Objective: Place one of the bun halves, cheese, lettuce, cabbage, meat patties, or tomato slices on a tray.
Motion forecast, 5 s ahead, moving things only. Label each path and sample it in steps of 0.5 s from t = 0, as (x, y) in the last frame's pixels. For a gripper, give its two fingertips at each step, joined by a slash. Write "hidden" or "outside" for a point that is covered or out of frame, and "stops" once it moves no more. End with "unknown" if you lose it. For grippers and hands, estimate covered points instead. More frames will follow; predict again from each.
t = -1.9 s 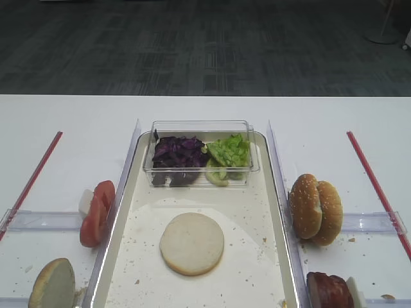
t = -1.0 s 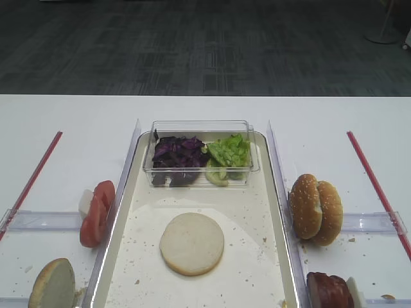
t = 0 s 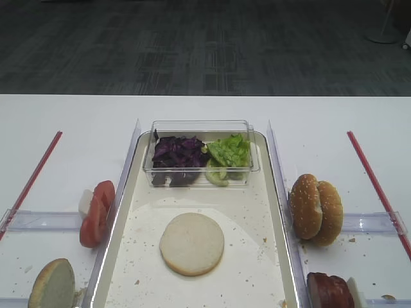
robot's right gripper: outside (373, 96)/(407, 96) (348, 122)/(378, 125) (347, 125)/(376, 127) (296, 135)/(323, 131) (237, 120)/(263, 114) (214, 134)/(240, 128) (212, 132)/(238, 126) (209, 139)/(230, 133) (211, 157)/(232, 151) (212, 163)/(232, 157)

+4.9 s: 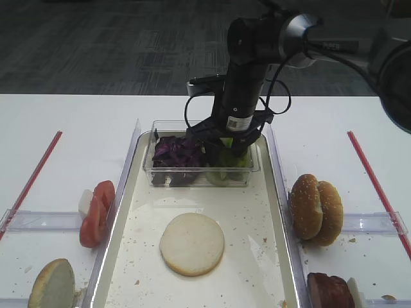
green lettuce leaf: (230, 153) (230, 154) (230, 154) (229, 149) (226, 139) (219, 131) (209, 121) (203, 134) (192, 182) (182, 216) (183, 227)
robot's right gripper: (212, 163)/(232, 157) (217, 161)/(229, 158) (223, 160)/(227, 159) (225, 153)/(227, 152) (215, 124)/(218, 124) (206, 117)/(208, 116) (198, 109)/(201, 108) (198, 96)/(201, 96) (175, 162)/(178, 161) (148, 212)/(152, 210) (159, 213)/(162, 210)

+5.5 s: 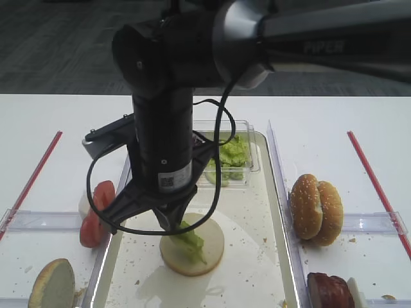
robot's right gripper: (165, 230)/(168, 228) (179, 227)/(182, 224) (180, 238)/(183, 236) (181, 238)/(184, 235) (174, 243)/(192, 229) (168, 249)/(199, 223) (169, 248)/(201, 222) (169, 224)/(201, 197) (174, 188)/(206, 160) (188, 178)/(219, 151) (249, 141)/(280, 123)

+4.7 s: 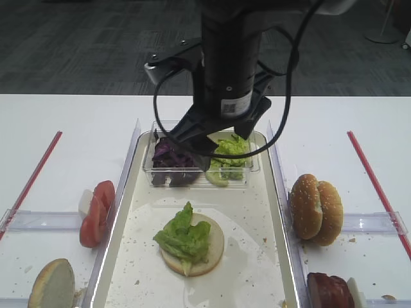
robot's right gripper: (206, 165)/(237, 141) (276, 130)/(308, 115) (330, 115)/(366, 107) (363, 110)/(402, 105) (382, 107)/outside (378, 113)/outside (404, 122)/outside outside outside outside outside

